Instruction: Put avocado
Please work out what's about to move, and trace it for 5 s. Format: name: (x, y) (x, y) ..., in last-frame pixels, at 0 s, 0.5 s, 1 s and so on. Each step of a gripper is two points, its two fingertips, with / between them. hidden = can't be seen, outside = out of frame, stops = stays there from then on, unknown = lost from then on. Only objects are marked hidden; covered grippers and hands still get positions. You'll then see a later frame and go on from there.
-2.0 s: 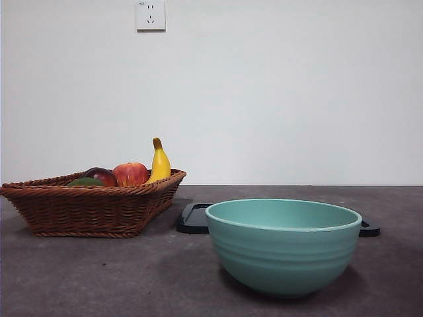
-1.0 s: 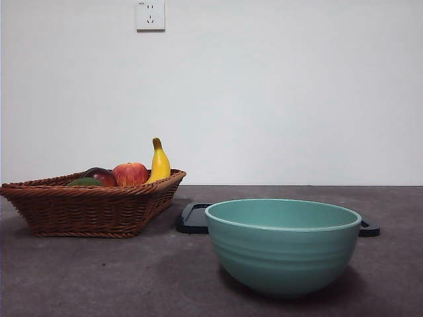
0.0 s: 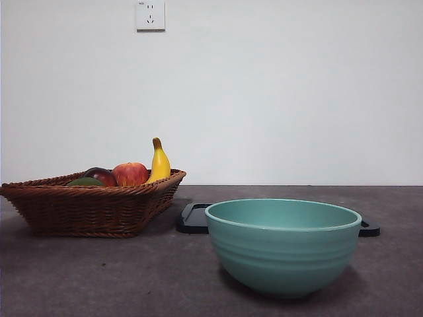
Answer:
green avocado: (85, 196) (85, 196) (85, 196) (85, 196) (85, 196) (85, 196) (85, 196) (86, 190) (99, 144) (164, 73) (234, 140)
left gripper: outside outside (0, 38)/(38, 12) (29, 88)/(81, 68) (59, 156)/(109, 152) (60, 199)/(108, 198) (65, 209)/(108, 208) (73, 201)/(105, 201) (90, 148)/(121, 149) (154, 84)/(193, 74) (222, 147)/(265, 142)

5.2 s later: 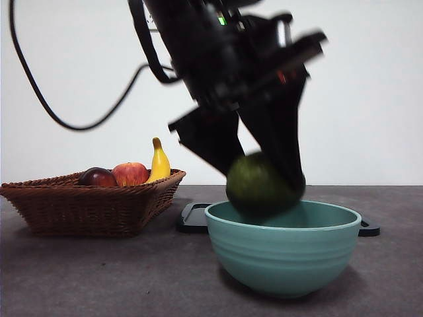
green avocado: (266, 187) (276, 234) (278, 239) (284, 240) (281, 240) (284, 240) (284, 240) (284, 240) (284, 239) (274, 216) (264, 199)
teal bowl: (283, 247) (283, 247) (277, 246) (281, 248) (282, 248) (282, 248) (282, 248) (282, 248) (283, 247) (273, 225) (263, 206)
left gripper: (253, 192)/(298, 192) (262, 244)/(312, 245) (255, 250)/(319, 248) (267, 190)/(332, 180) (193, 46)/(240, 12) (80, 45)/(115, 3) (42, 61)/(56, 0) stops
right gripper: outside outside outside outside outside outside (366, 54)/(407, 99) (315, 168)/(348, 181) (298, 220)/(314, 220) (297, 204)/(302, 203) (292, 190)/(296, 191)

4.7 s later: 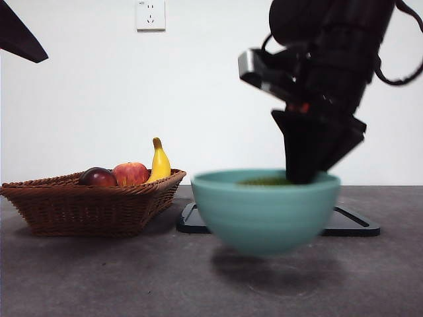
green avocado: (267, 201) (261, 197) (258, 194) stops
teal bowl: (266, 211) (261, 203) (259, 198) stops
left gripper: (45, 60)/(59, 0) (45, 60)/(59, 0) (45, 60)/(59, 0) (45, 60)/(60, 0) (46, 59)/(61, 0) (46, 59)/(61, 0) (53, 39)/(63, 15) (56, 31)/(62, 22) outside outside outside
right gripper: (295, 190)/(300, 190) (290, 191)/(294, 191) (285, 188)/(296, 189) (282, 180)/(308, 182) outside outside outside outside outside outside outside

